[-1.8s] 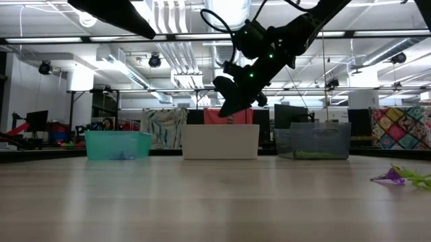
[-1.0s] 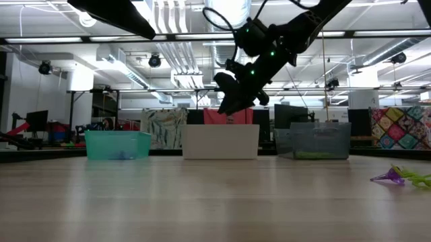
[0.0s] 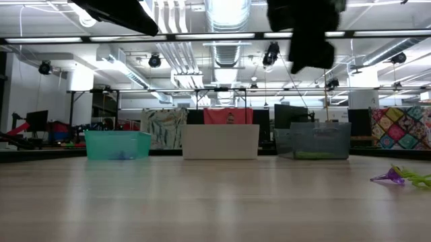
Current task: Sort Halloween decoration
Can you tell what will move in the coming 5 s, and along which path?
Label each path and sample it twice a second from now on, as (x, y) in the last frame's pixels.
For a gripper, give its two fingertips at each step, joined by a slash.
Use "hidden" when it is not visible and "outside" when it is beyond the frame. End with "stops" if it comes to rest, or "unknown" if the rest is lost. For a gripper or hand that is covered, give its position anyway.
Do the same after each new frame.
robot's right gripper: (291, 60)/(293, 70) (414, 67)/(411, 79) outside outside outside outside outside outside outside outside outside

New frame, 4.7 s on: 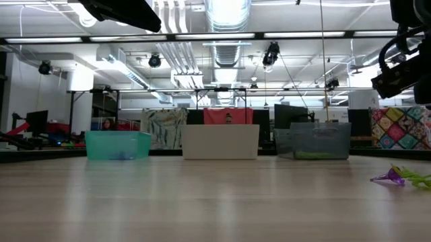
robot's right gripper: outside outside outside (430, 148)/(430, 148) outside outside outside outside (328, 106)/(328, 106) (304, 108)/(305, 108) (305, 117)/(312, 116)

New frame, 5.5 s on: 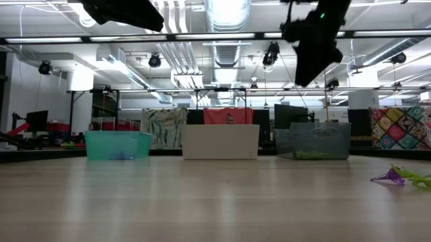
robot's left gripper: (160, 28)/(161, 24) (167, 16)/(167, 11) (168, 14)/(169, 8) (168, 14)/(169, 8) (168, 14)/(169, 9) (168, 14)/(169, 8) (166, 10)/(166, 5) outside outside outside outside
robot's right gripper: (299, 85)/(303, 86) (332, 67)/(334, 73) outside outside outside outside outside (289, 71)/(289, 71) (164, 39)/(164, 39) (142, 86)/(142, 86) (139, 108)/(139, 108)

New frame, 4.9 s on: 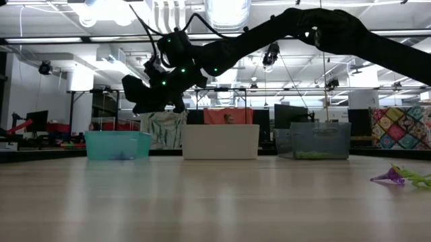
robot's left gripper: outside outside outside outside outside outside outside (289, 22)/(288, 17) (333, 74)/(333, 73) (368, 122)/(370, 125) (369, 136)/(370, 141)
robot's right gripper: (139, 108)/(139, 108) (138, 108)/(141, 109) (140, 76)/(146, 80) (174, 40)/(177, 44) outside/(244, 4) (371, 7)/(358, 17) outside/(423, 1) outside outside outside outside

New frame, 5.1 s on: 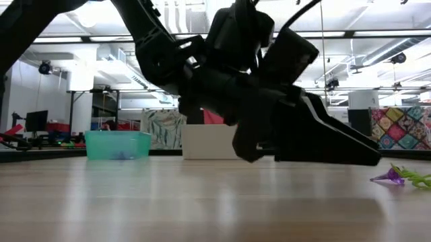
translucent purple plastic ornament: (389, 177) (389, 177) (389, 177) (390, 177) (389, 174) (393, 173) (393, 173) (393, 173) (386, 157) (369, 118) (353, 79)
robot's left gripper: (371, 144)/(372, 153) (377, 150)/(381, 161) (389, 170)/(391, 181) (389, 172)/(390, 178) (384, 169)/(384, 171) (374, 147)/(374, 147) (382, 144)/(384, 145) (381, 162)/(384, 166) (385, 169)/(387, 171) (386, 167)/(386, 167) (378, 96)/(378, 96)

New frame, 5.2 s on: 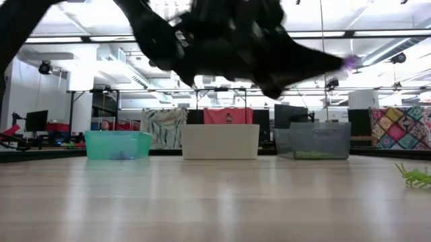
translucent purple plastic ornament: (346, 63) (225, 66) (131, 105) (122, 132) (129, 156) stops
green plastic spider: (418, 177) (418, 177) (418, 177) (418, 177) (418, 177) (418, 177) (418, 177) (418, 177) (414, 176) (405, 175) (397, 174)
robot's left gripper: (342, 66)/(342, 66) (219, 55)/(219, 55) (126, 102)/(126, 102) (118, 123)/(120, 123) (126, 115)/(130, 114) (149, 67)/(150, 63) (158, 60)/(159, 55) (167, 66)/(169, 61) stops
robot's right gripper: outside outside outside outside outside outside (318, 58)/(320, 64) outside/(430, 128) (425, 168)/(421, 164) (384, 146)/(381, 144) (395, 165)/(391, 162)

